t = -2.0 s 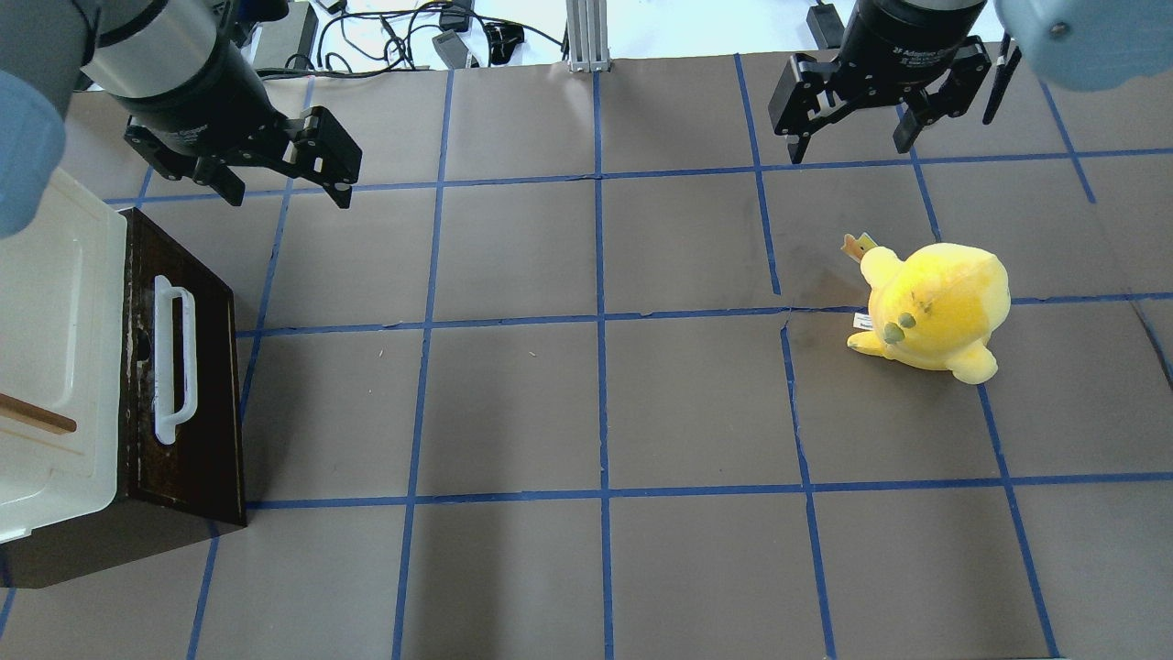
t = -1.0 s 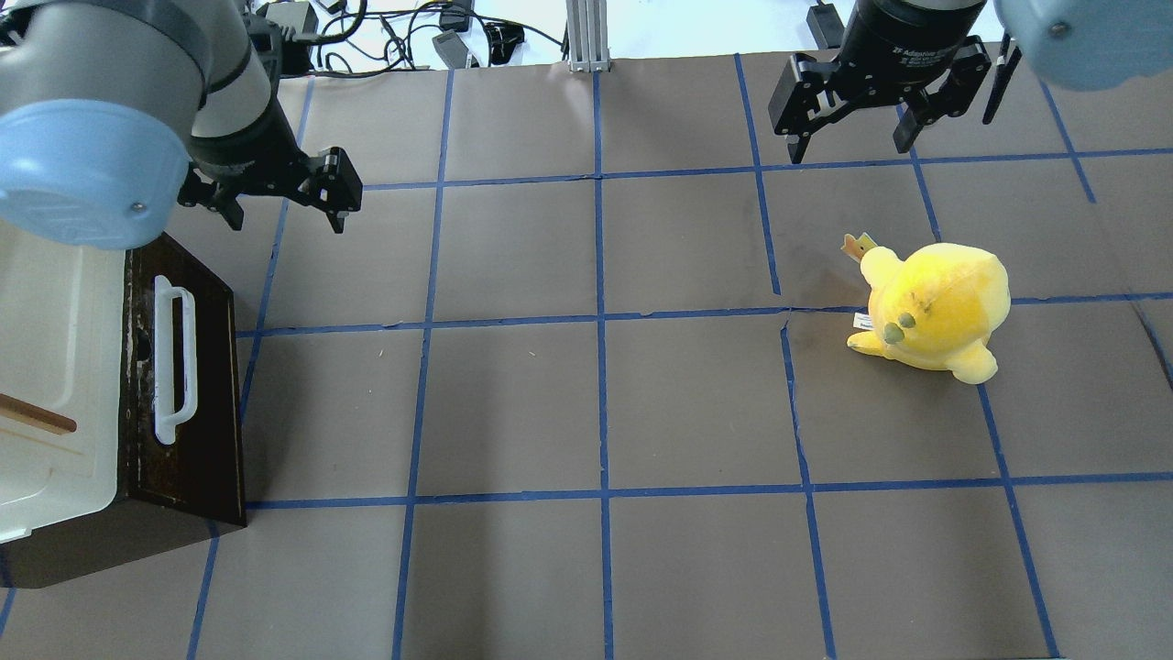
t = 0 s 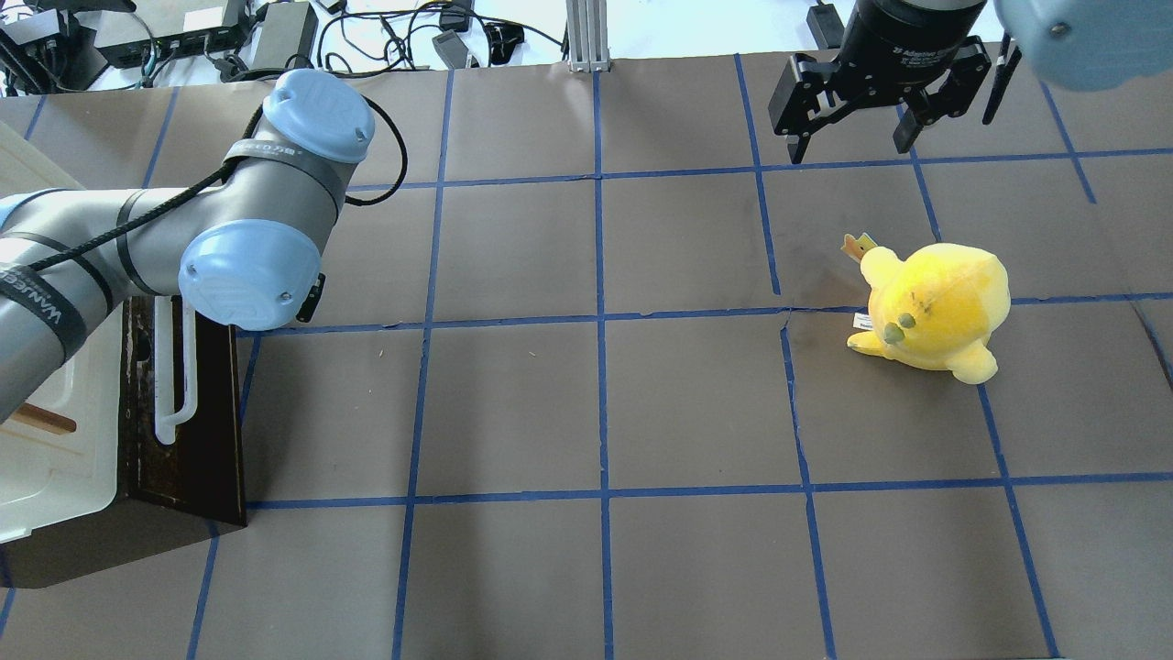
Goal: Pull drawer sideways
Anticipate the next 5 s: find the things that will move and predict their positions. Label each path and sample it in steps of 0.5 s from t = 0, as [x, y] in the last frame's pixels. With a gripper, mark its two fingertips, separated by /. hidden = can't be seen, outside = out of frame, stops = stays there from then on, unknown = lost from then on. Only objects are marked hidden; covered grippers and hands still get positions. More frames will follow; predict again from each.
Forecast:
robot's left gripper: [180, 297]/[266, 323] [167, 304]/[242, 343] [169, 312]/[236, 357] [163, 302]/[224, 351] [160, 300]/[218, 350] [159, 301]/[217, 351] [155, 300]/[209, 346] [157, 306]/[207, 346] [161, 313]/[200, 344] [164, 319]/[195, 343] [169, 325]/[192, 343]

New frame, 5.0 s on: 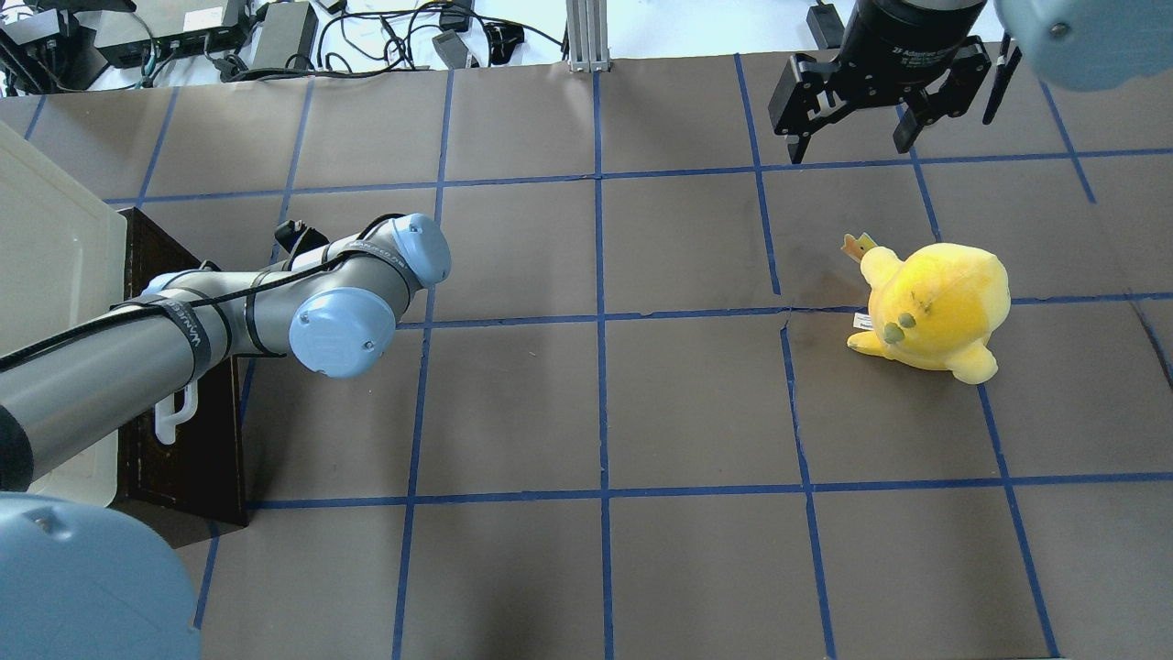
dark wooden drawer with white handle: [103, 376] [103, 376] [103, 376] [103, 376] [103, 376] [103, 376] [103, 375] [104, 372] [112, 369] [132, 368] [151, 368]
robot's left gripper: [169, 325]/[193, 343] [171, 327]/[192, 343] [168, 326]/[189, 342] [168, 331]/[188, 348] [166, 331]/[186, 347] [167, 331]/[186, 347] [168, 331]/[185, 345] [171, 328]/[188, 341] [178, 321]/[195, 335] [203, 321]/[219, 335] [228, 323]/[243, 337]

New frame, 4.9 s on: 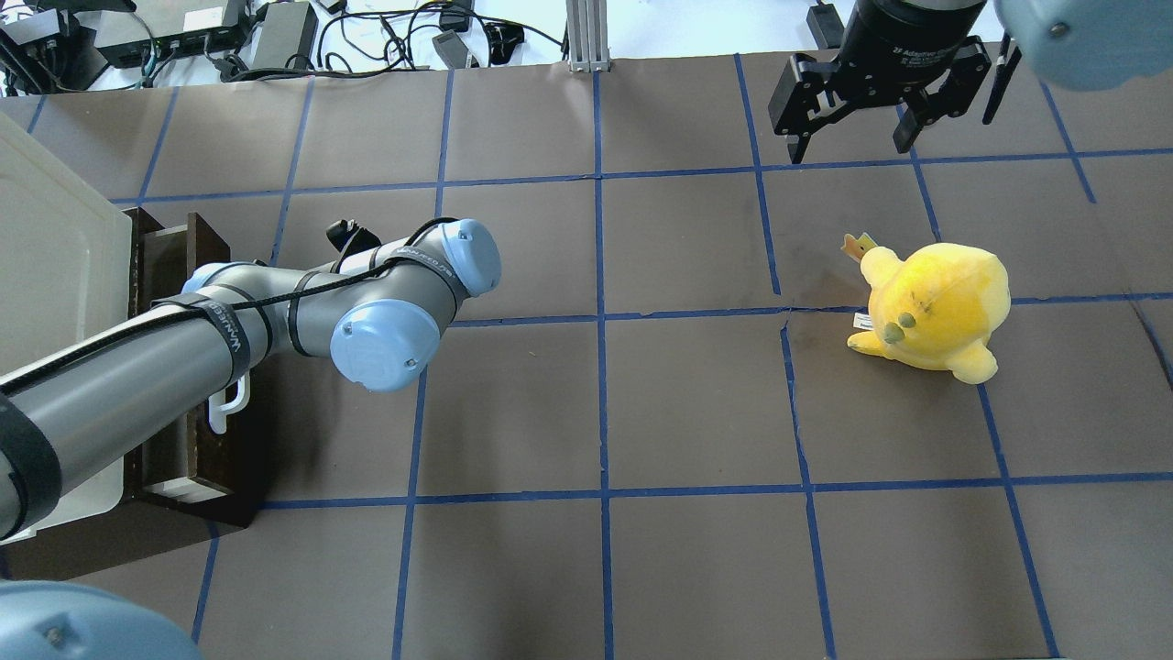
dark wooden drawer with white handle: [149, 368] [161, 366] [171, 363] [175, 361] [180, 360] stops
robot's left gripper: [224, 323]/[240, 337] [236, 318]/[252, 331] [247, 311]/[262, 324] [256, 304]/[271, 318] [258, 305]/[273, 319] [260, 307]/[276, 322] [259, 305]/[278, 323] [267, 306]/[288, 323] [298, 291]/[328, 311] [357, 276]/[410, 295] [327, 249]/[418, 260]

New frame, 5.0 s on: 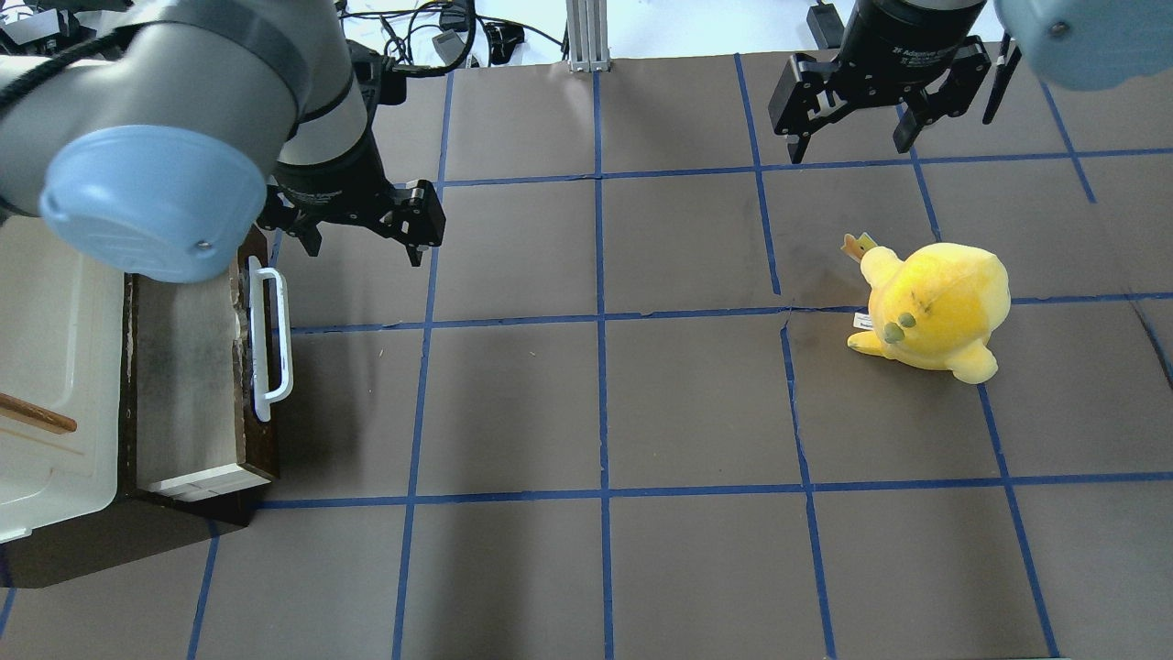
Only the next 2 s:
robot's left gripper: [324, 249]/[416, 258] [294, 241]/[391, 235] [280, 237]/[377, 231] [254, 226]/[351, 227] [240, 224]/[338, 226]

